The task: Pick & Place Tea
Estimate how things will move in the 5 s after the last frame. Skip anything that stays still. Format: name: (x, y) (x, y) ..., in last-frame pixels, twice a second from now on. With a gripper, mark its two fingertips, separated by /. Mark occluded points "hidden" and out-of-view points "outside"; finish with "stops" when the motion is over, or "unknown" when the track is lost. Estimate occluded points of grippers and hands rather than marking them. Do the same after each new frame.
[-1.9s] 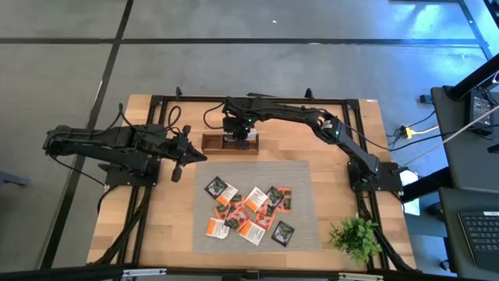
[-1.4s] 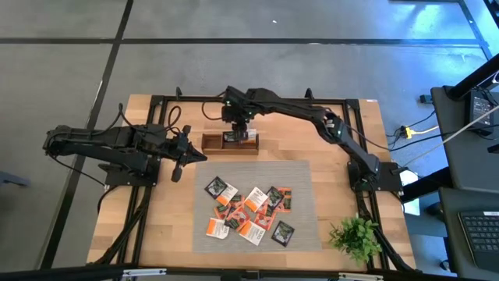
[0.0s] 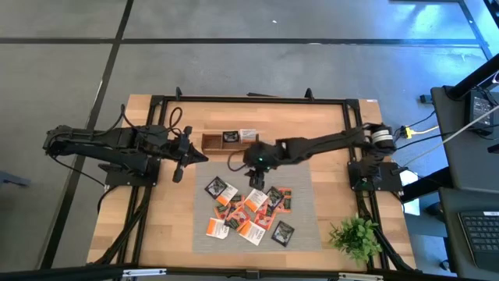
white and orange tea packet: (226, 194) (226, 194) (226, 194) (226, 194) (227, 194) (228, 194) (230, 194) (230, 193) (230, 193) (230, 193) (234, 177)
robot's left gripper: (208, 159)/(208, 160) (217, 172)/(217, 172) (227, 181)/(227, 182) (224, 193)/(222, 199) (221, 200)/(219, 205) (221, 202)/(220, 203) (222, 203)/(222, 203) (222, 202)/(222, 202) (222, 202)/(222, 202) (221, 205)/(221, 205) (218, 199)/(218, 199)
robot's right gripper: (245, 176)/(246, 168) (240, 178)/(242, 171) (238, 177)/(240, 170) (237, 181)/(241, 173) (237, 187)/(242, 180) (235, 191)/(240, 186) (235, 194)/(240, 189) (235, 198)/(239, 193) (236, 194)/(237, 194) (236, 191)/(236, 191) (239, 179)/(239, 178)

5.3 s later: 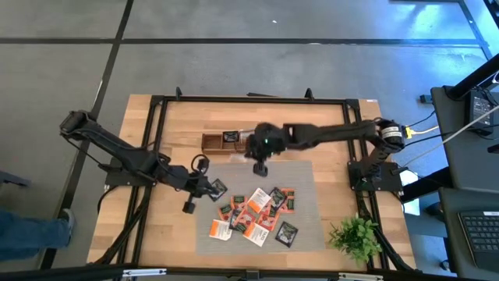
white and orange tea packet: (240, 156) (247, 138) stops
robot's left gripper: (219, 192)/(219, 193) (219, 191)/(219, 191) (219, 191)/(219, 191) (219, 191)/(219, 191) (219, 191)/(219, 191) (219, 191)/(219, 191) (214, 192)/(214, 192) (209, 199)/(209, 199) stops
robot's right gripper: (245, 156)/(245, 156) (254, 133)/(254, 133) (253, 136)/(253, 136) (254, 132)/(254, 132) (253, 132)/(253, 131) (251, 128)/(252, 123) (236, 164)/(237, 159) (231, 174)/(232, 170) (229, 176)/(230, 172) stops

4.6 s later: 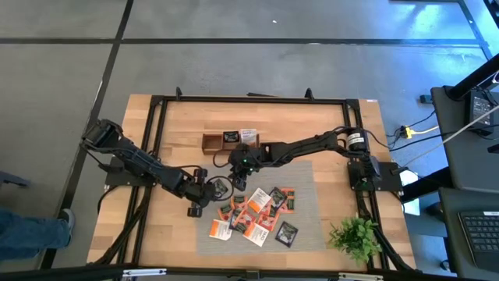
robot's right gripper: (228, 178)/(230, 171) (227, 180)/(231, 171) (227, 190)/(231, 182) (225, 193)/(229, 186) (225, 193)/(228, 187) (224, 192)/(225, 189) (224, 192)/(225, 189) (225, 191)/(225, 191) (232, 162)/(233, 162) (236, 137)/(236, 137) (239, 136)/(239, 136)

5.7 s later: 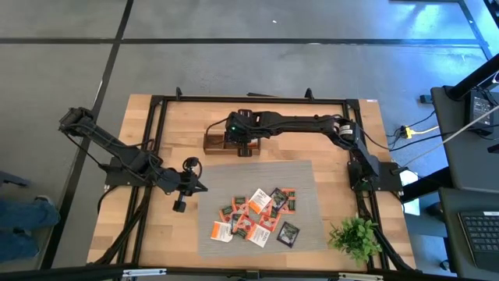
robot's left gripper: (207, 190)/(207, 191) (207, 190)/(207, 191) (208, 190)/(208, 191) (212, 193)/(212, 194) (227, 200)/(227, 201) (231, 199)/(231, 201) (232, 195)/(234, 200) (236, 193)/(237, 198) (235, 194)/(237, 199) (236, 197)/(238, 202) (237, 202)/(238, 204)
robot's right gripper: (237, 136)/(237, 135) (237, 136)/(237, 134) (237, 165)/(237, 163) (245, 183)/(245, 182) (243, 205)/(243, 204) (241, 214)/(241, 212) (243, 218)/(243, 217) stops

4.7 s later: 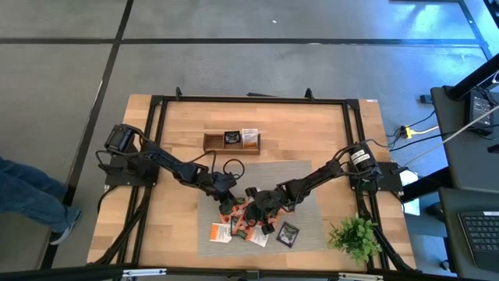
red tea packet: (240, 205) (240, 205) (240, 205) (232, 187) (216, 148) (214, 137) stops
robot's left gripper: (236, 201)/(238, 205) (238, 202)/(238, 203) (240, 201)/(240, 201) (230, 183)/(230, 183) (216, 147)/(216, 147) (213, 134)/(213, 134) (213, 133)/(213, 133) (213, 132)/(213, 133) (213, 129)/(214, 132) (211, 123)/(212, 128) (217, 158)/(216, 163)
robot's right gripper: (246, 220)/(246, 219) (246, 220)/(246, 218) (246, 220)/(245, 219) (246, 219)/(245, 218) (244, 214)/(243, 212) (243, 209)/(243, 208) stops

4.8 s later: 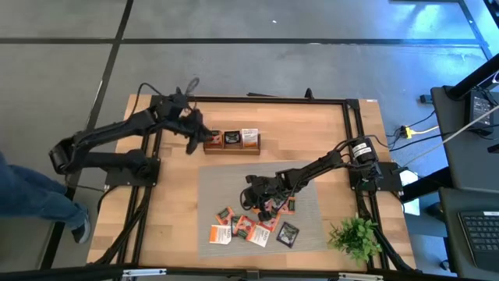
robot's left gripper: (214, 137)/(214, 142) (217, 179)/(217, 184) (217, 195)/(218, 199) (219, 202)/(221, 206) (220, 205)/(222, 209) (221, 207)/(223, 211) (221, 208)/(223, 212) (221, 208)/(223, 212) (218, 206)/(220, 209) (220, 211)/(222, 214) (222, 215)/(224, 218)
robot's right gripper: (243, 207)/(243, 206) (240, 214)/(240, 213) (237, 228)/(236, 227) (233, 229)/(233, 228) (234, 230)/(234, 229) (236, 229)/(235, 228) (230, 234)/(229, 233) (232, 228)/(232, 227) stops

